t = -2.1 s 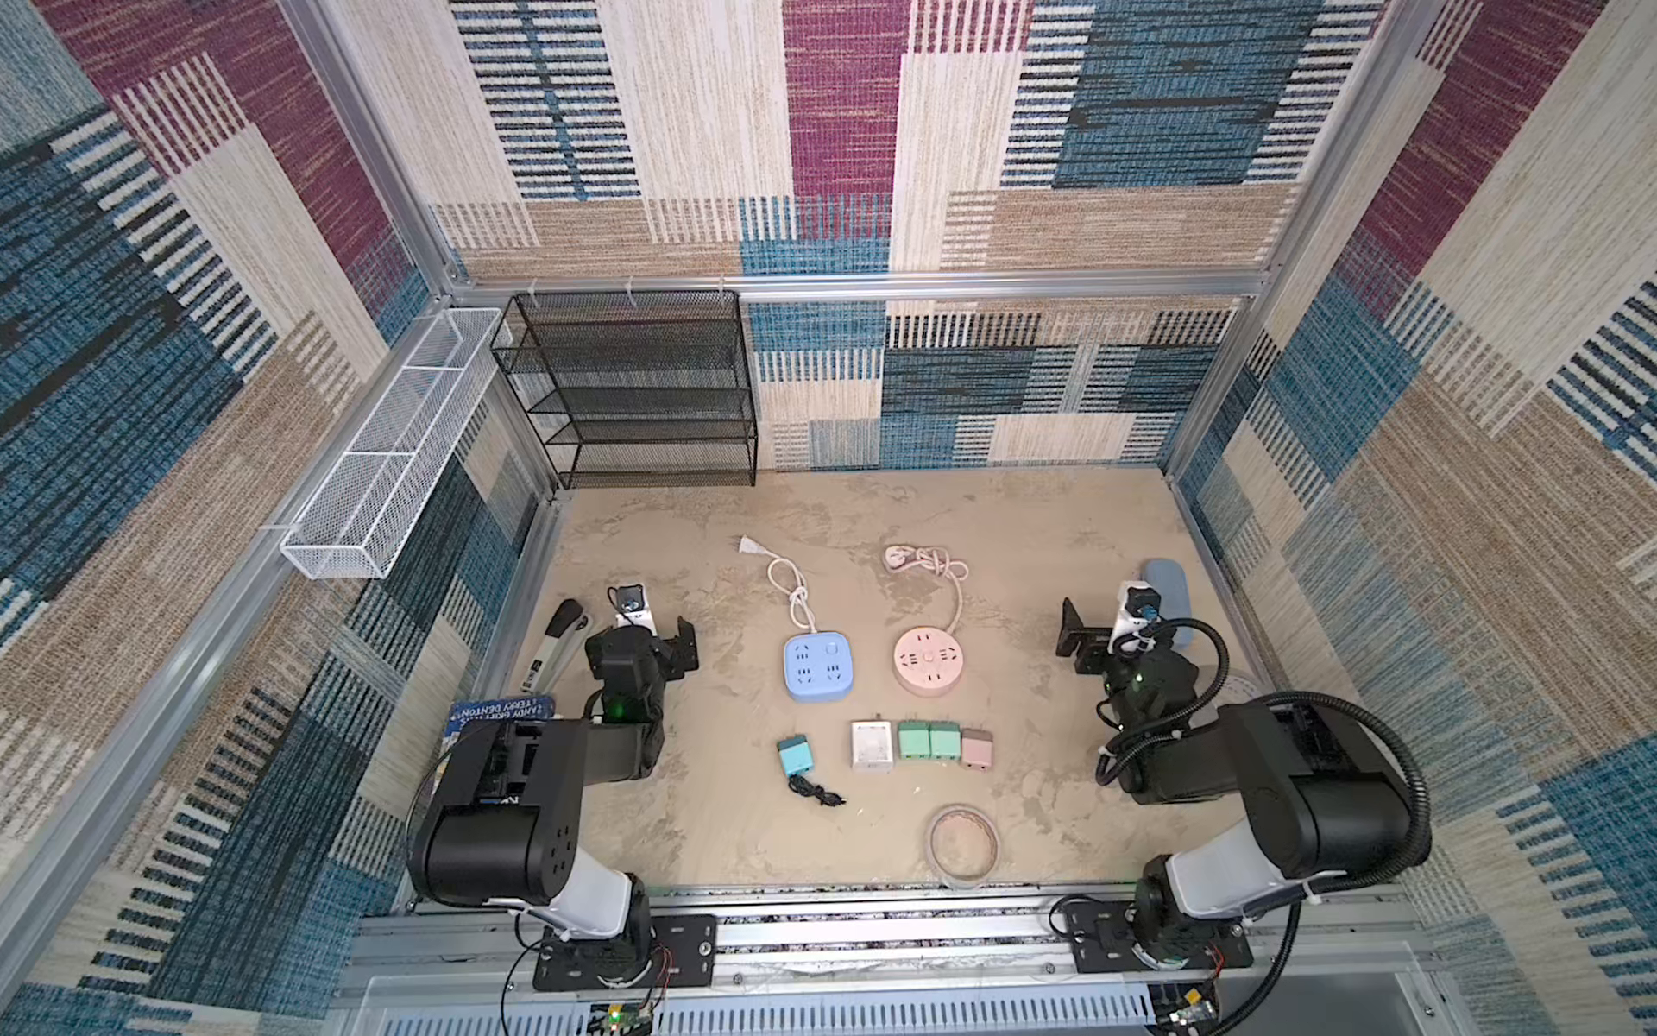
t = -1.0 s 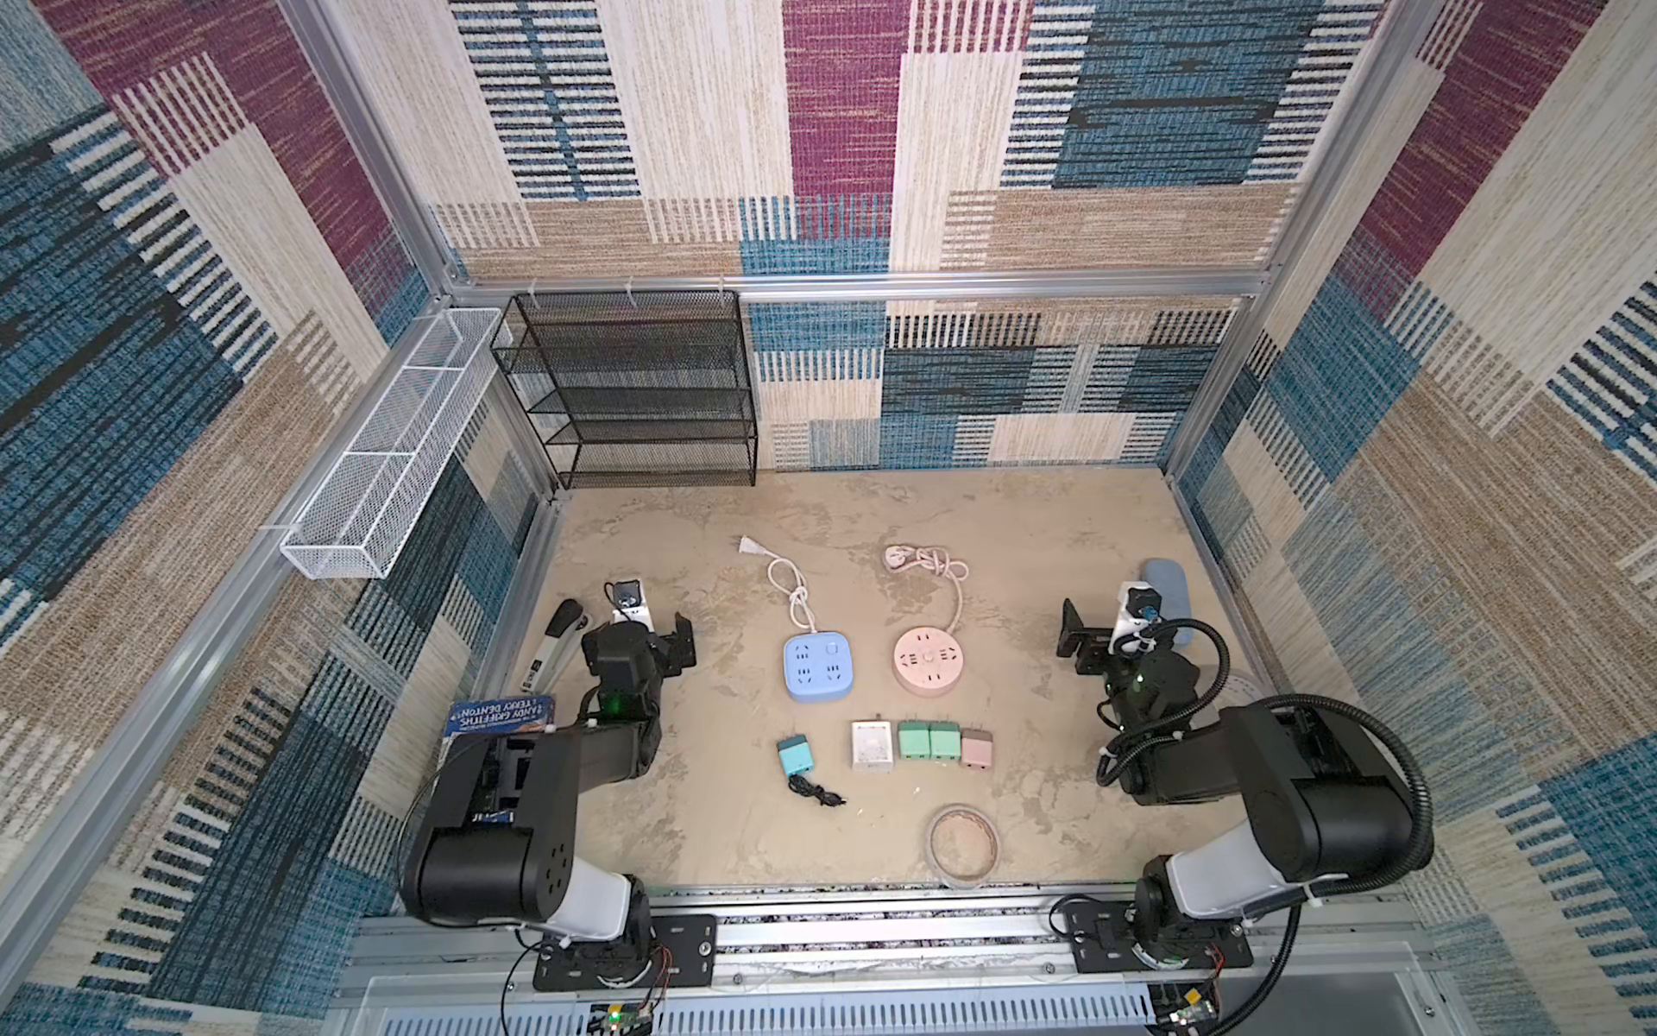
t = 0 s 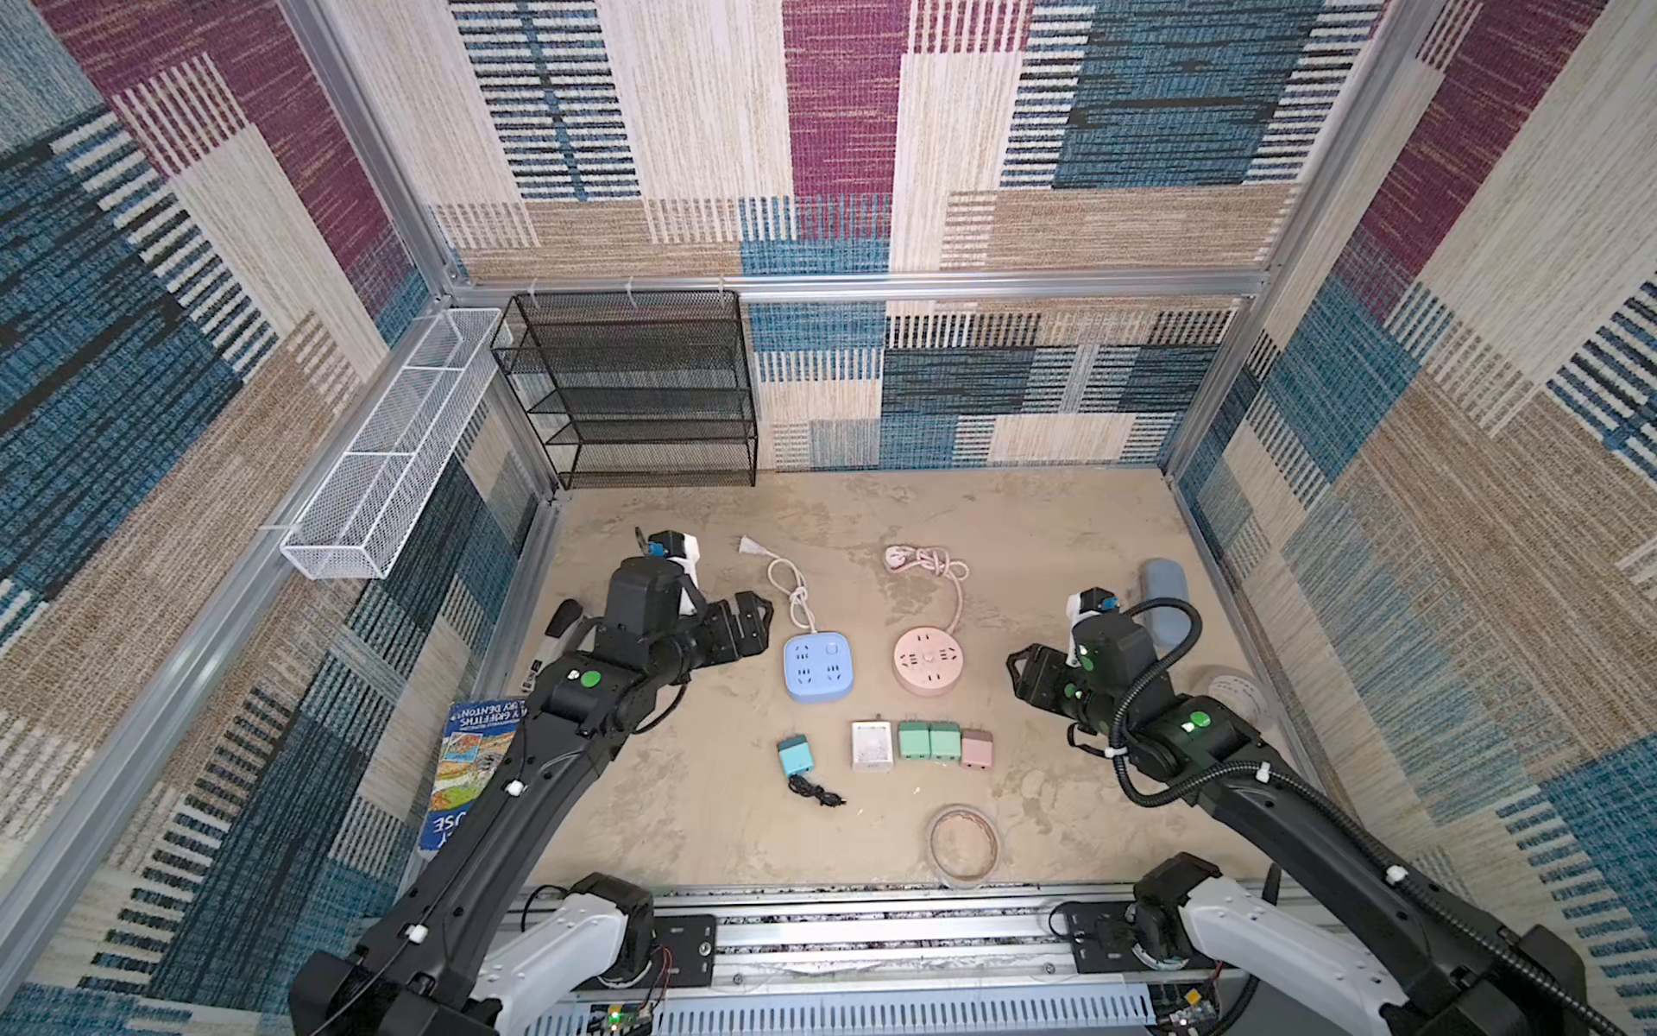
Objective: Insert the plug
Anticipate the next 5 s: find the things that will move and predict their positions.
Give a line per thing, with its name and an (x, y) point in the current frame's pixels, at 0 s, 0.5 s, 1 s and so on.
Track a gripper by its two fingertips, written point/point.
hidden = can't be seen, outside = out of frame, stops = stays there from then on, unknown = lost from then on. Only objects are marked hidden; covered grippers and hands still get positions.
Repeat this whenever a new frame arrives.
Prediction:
robot's left gripper: (706, 622)/(771, 608) (778, 681)/(840, 683) (793, 685)/(854, 689) (796, 688)/(857, 693) (797, 690)/(858, 695) (802, 689)/(862, 693) (808, 693)/(863, 697) (844, 683)/(894, 678) (879, 697)/(915, 689) (891, 702)/(911, 697) (900, 699)/(913, 695)
robot's right gripper: (1008, 659)/(1044, 671) (963, 728)/(993, 733) (971, 747)/(1001, 752) (963, 748)/(993, 753) (964, 747)/(995, 752) (967, 756)/(1002, 760) (965, 738)/(993, 737) (929, 734)/(954, 726) (889, 736)/(912, 723) (891, 720)/(914, 708) (893, 721)/(919, 708)

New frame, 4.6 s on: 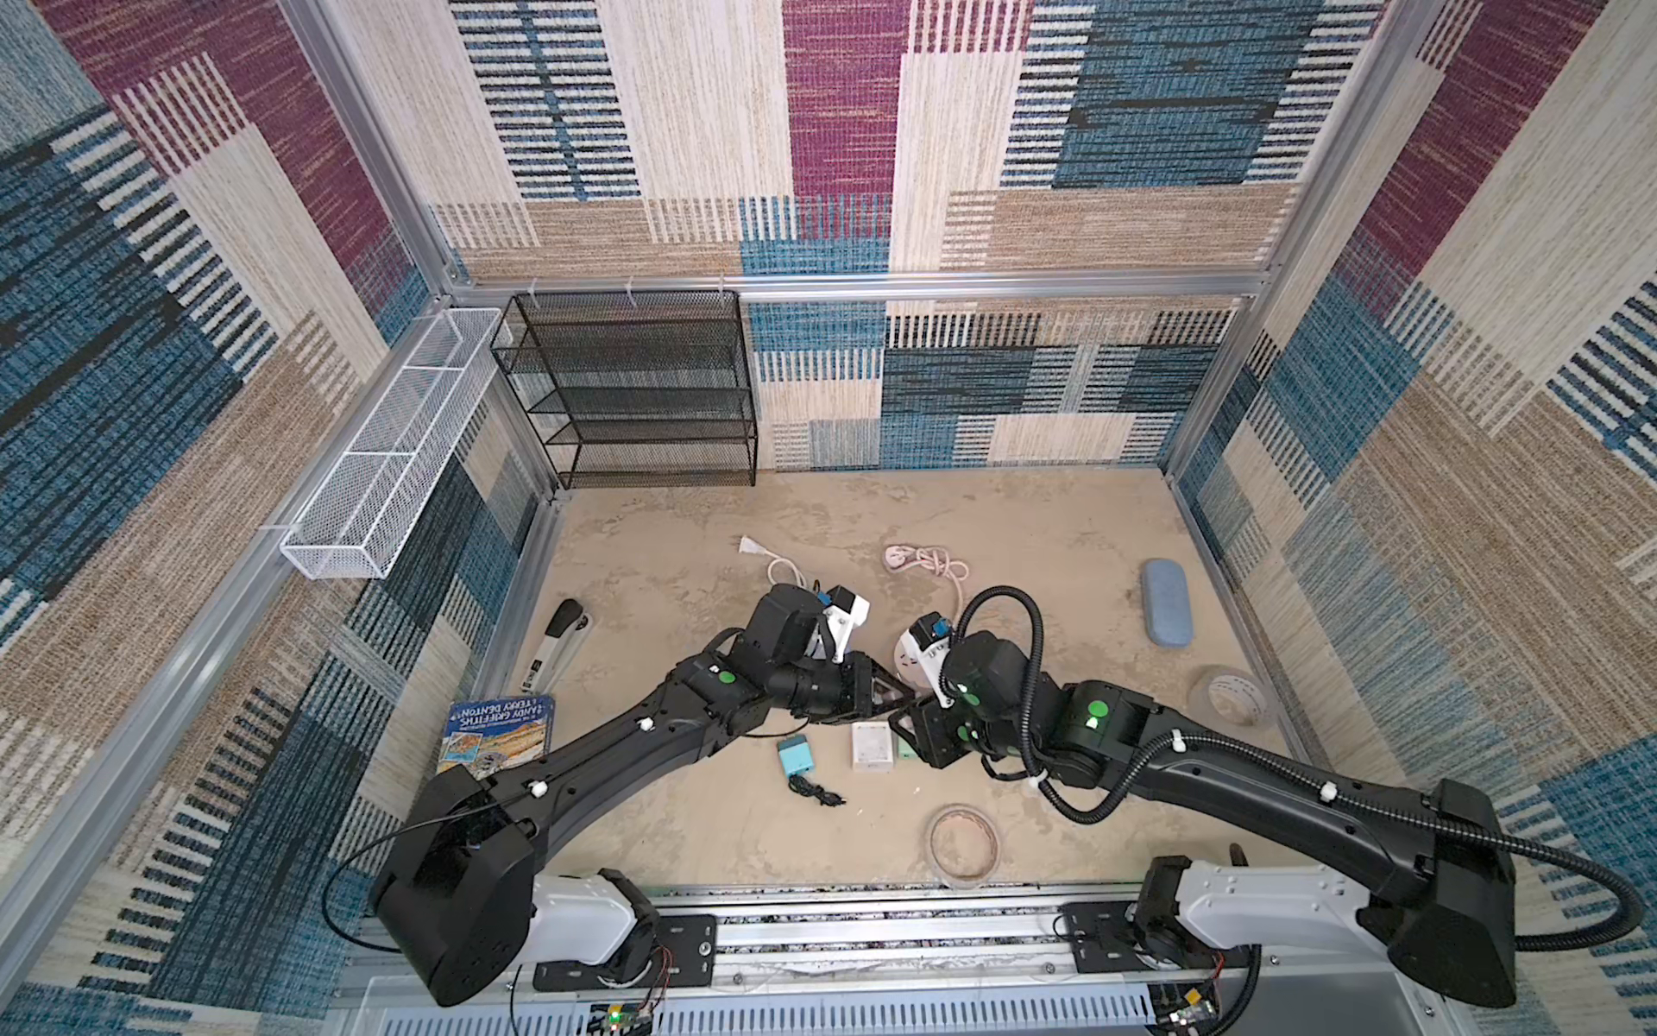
pink plug adapter: hidden (893, 697) (899, 672) (911, 648) (931, 645) (934, 643) (938, 639) hidden hidden hidden hidden
robot's left gripper: (898, 700)/(909, 697) (890, 698)/(903, 692) (882, 664)/(887, 650) (906, 653)/(908, 637) (922, 651)/(924, 635) (925, 649)/(926, 634) (889, 636)/(898, 582) (762, 590)/(822, 569) (743, 650)/(805, 646) (762, 667)/(822, 667) (764, 666)/(824, 667)
robot's right gripper: (892, 720)/(916, 708) (887, 721)/(924, 702) (920, 711)/(954, 690) (919, 673)/(950, 651) (914, 660)/(942, 640) (914, 655)/(937, 639) (913, 660)/(936, 645) (932, 584)/(958, 585) (912, 603)/(938, 602) (912, 614)/(938, 612) (918, 621)/(943, 618)

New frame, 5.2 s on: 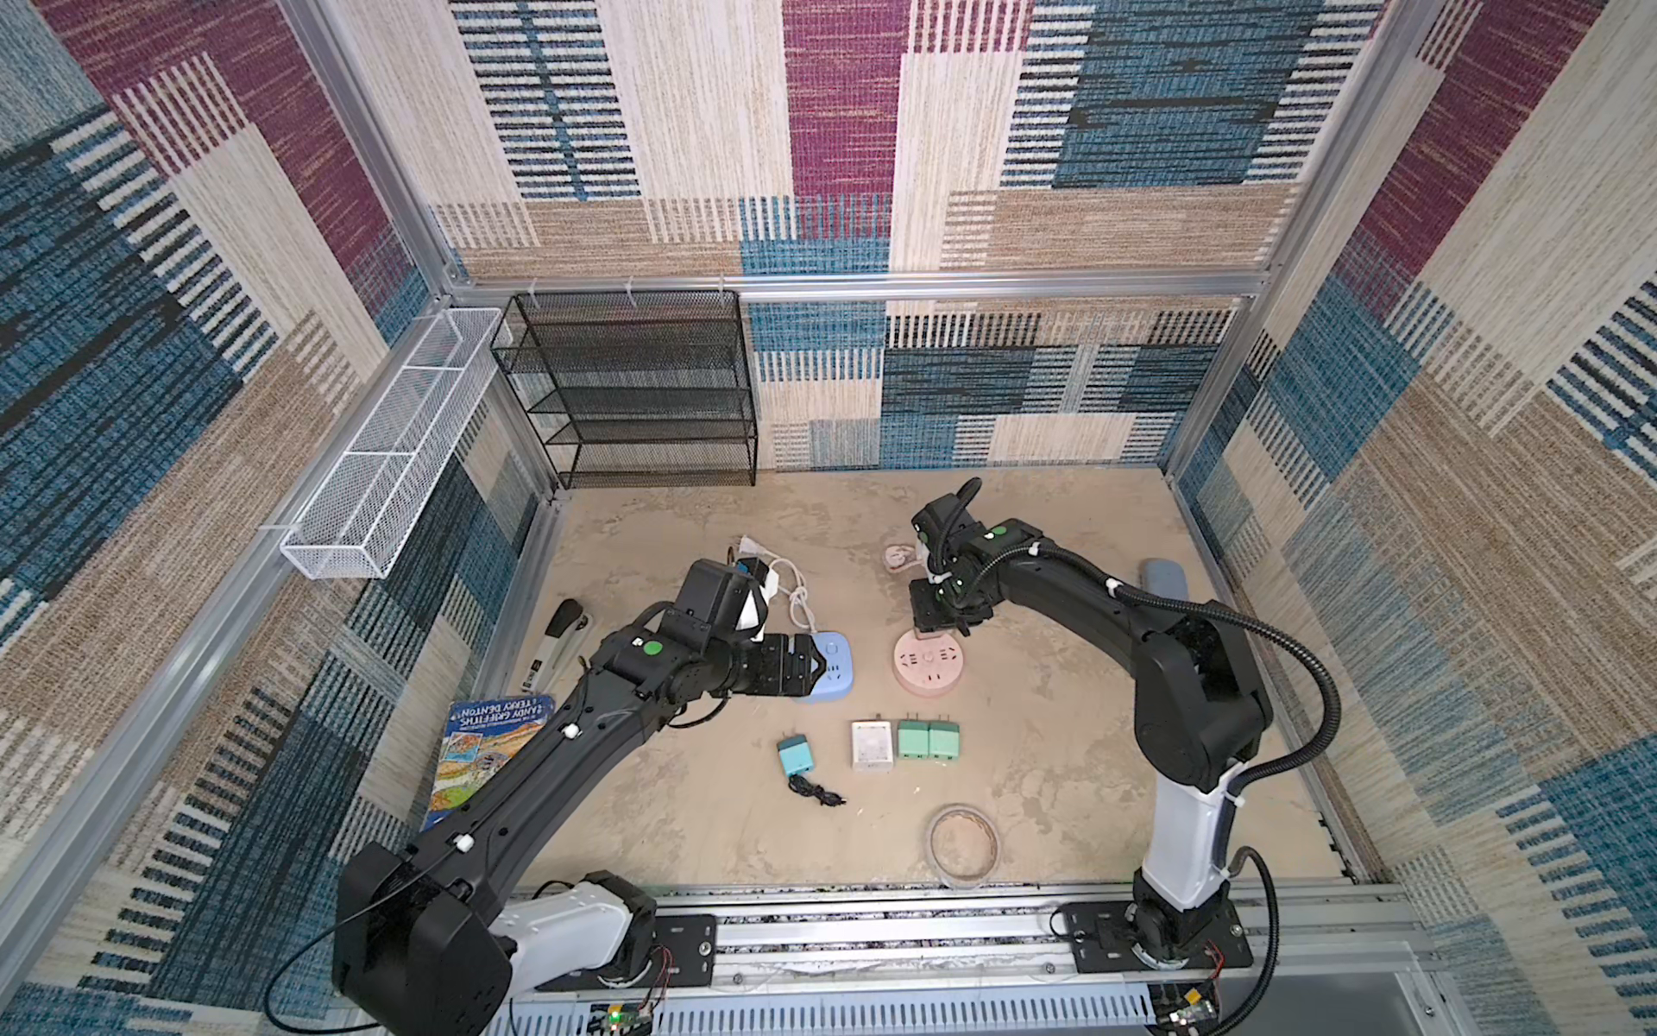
pink plug adapter: hidden hidden hidden (924, 632) (924, 635) (922, 635) hidden hidden hidden hidden (950, 601)
round pink power strip: (927, 658) (927, 658) (927, 658) (927, 658) (929, 658) (927, 653) (938, 647) (955, 640) stops
robot's right gripper: (918, 622)/(943, 618) (917, 622)/(942, 618) (916, 630)/(941, 625) (915, 628)/(940, 623) (911, 630)/(936, 624) (907, 631)/(931, 626) (917, 629)/(942, 626) (940, 601)/(966, 599) (937, 594)/(962, 593) (930, 594)/(968, 594) (942, 608)/(981, 607)

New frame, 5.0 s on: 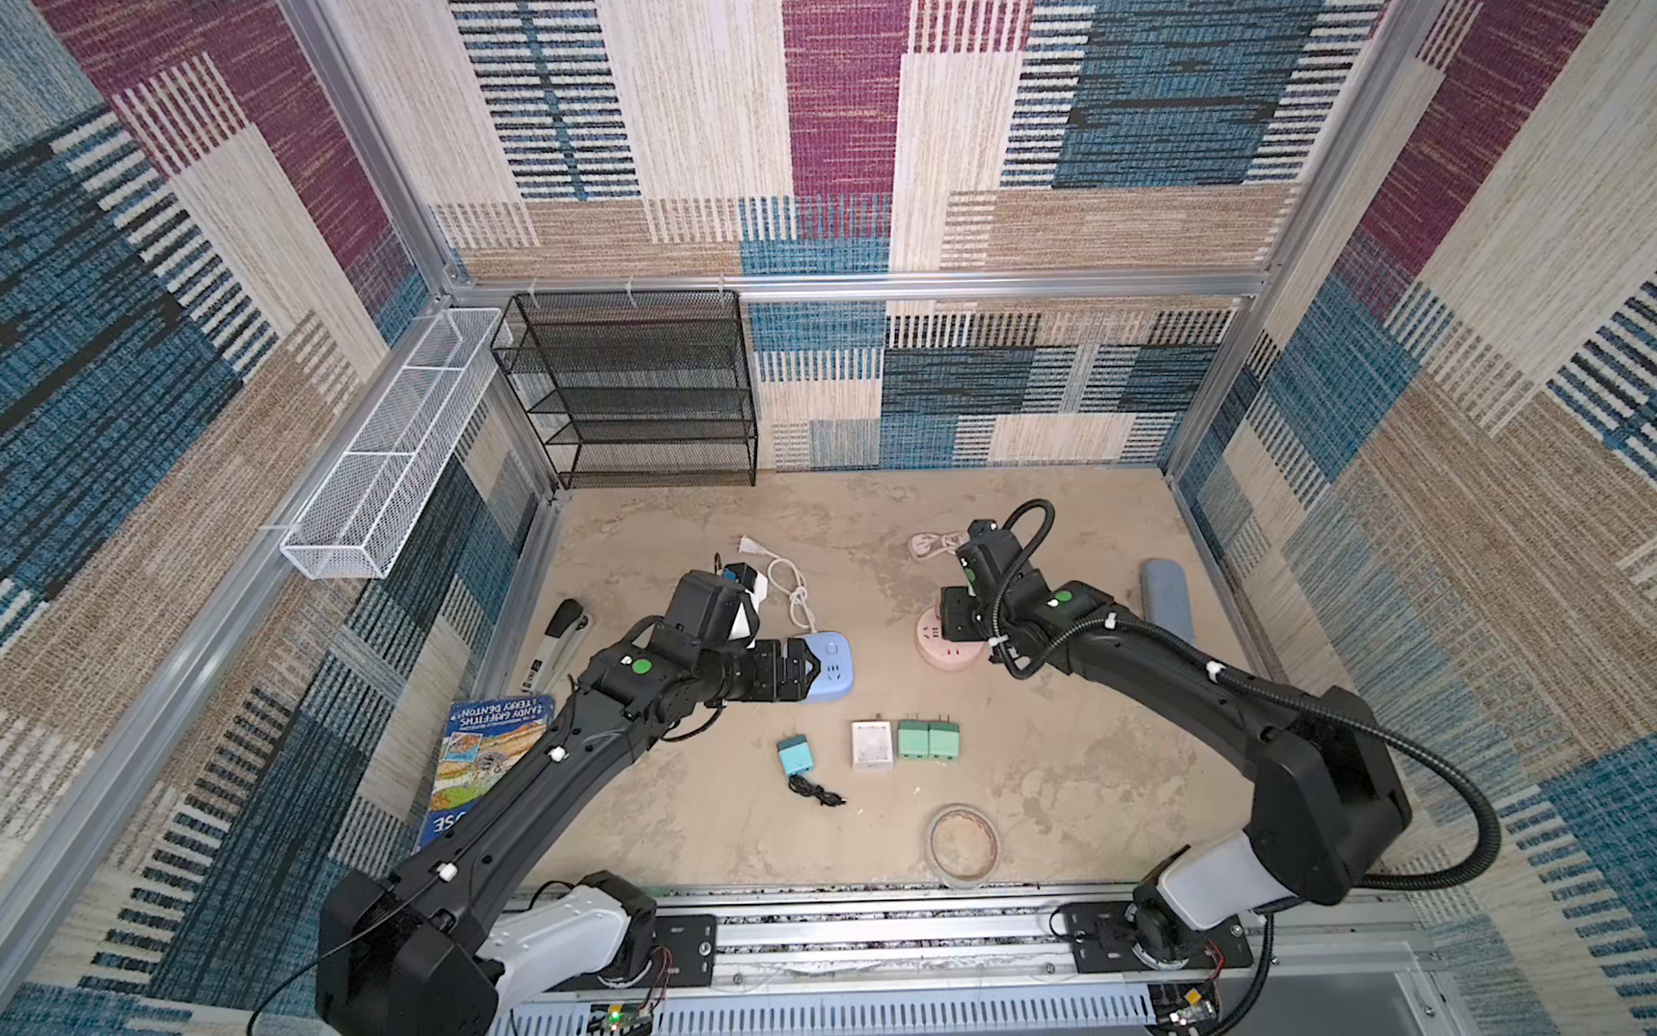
green plug adapter: (945, 741) (945, 741) (945, 741) hidden hidden (922, 704) (905, 704) (897, 702) (892, 699) (883, 696) (872, 669)
robot's left gripper: (757, 669)/(819, 667) (763, 683)/(822, 680) (773, 687)/(831, 683) (788, 693)/(845, 692) (790, 697)/(846, 696) (813, 697)/(862, 692) (849, 697)/(888, 689) (869, 702)/(899, 694) (880, 700)/(900, 695) (884, 700)/(896, 697) (856, 665)/(866, 658)
robot's right gripper: (942, 608)/(981, 607) (941, 715)/(975, 712) (937, 737)/(969, 734) (930, 743)/(962, 740) (939, 746)/(960, 744) (921, 716)/(944, 705) (897, 725)/(918, 708) (889, 716)/(909, 698) (881, 717)/(901, 699) (878, 719)/(898, 701) (878, 690)/(913, 669)

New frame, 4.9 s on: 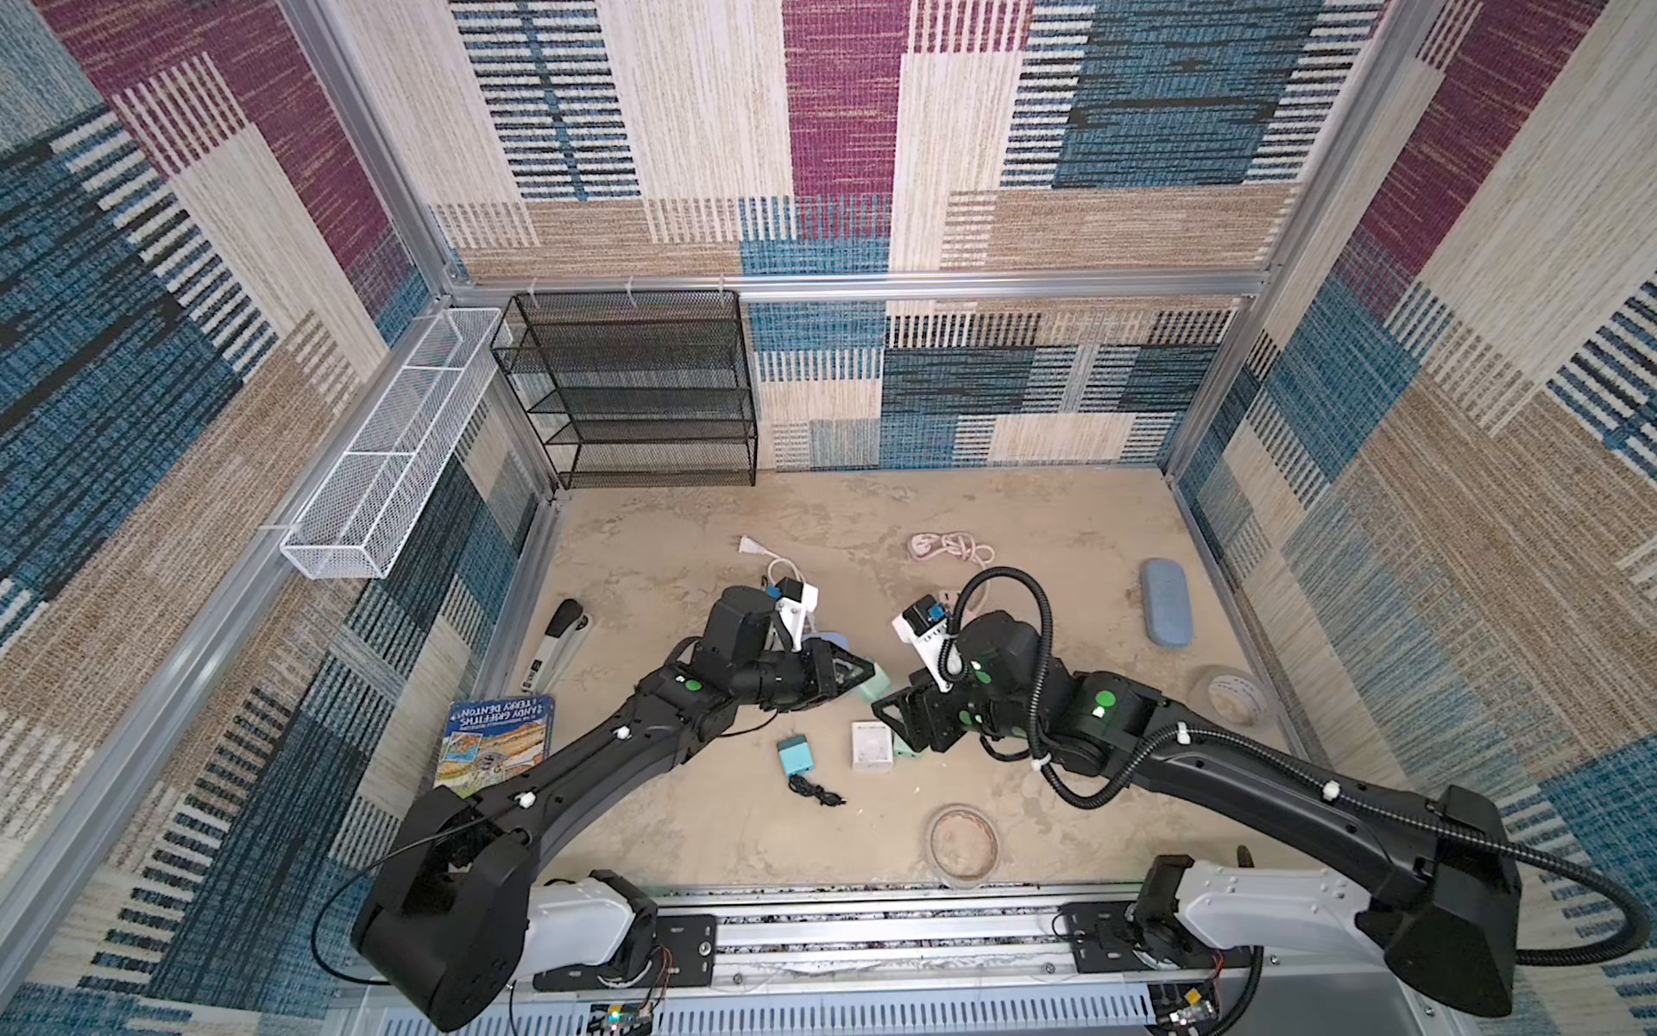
green plug adapter: (875, 684) (862, 617) (858, 590) (881, 587) (888, 584) (902, 579) (916, 574) (953, 583) hidden hidden hidden
robot's left gripper: (861, 677)/(873, 672) (848, 616)/(853, 606) (848, 588)/(850, 579) (868, 586)/(870, 577) (878, 583)/(878, 574) (884, 578)/(883, 569) (885, 590)/(884, 573) (784, 597)/(843, 578) (740, 668)/(806, 669) (772, 674)/(832, 675) (783, 674)/(841, 673)
robot's right gripper: (875, 708)/(911, 681) (888, 636)/(908, 635) (902, 601)/(906, 607) (898, 589)/(902, 596) (890, 587)/(893, 593) (883, 577)/(886, 584) (896, 578)/(898, 583) (956, 586)/(968, 591) (980, 607)/(997, 609) stops

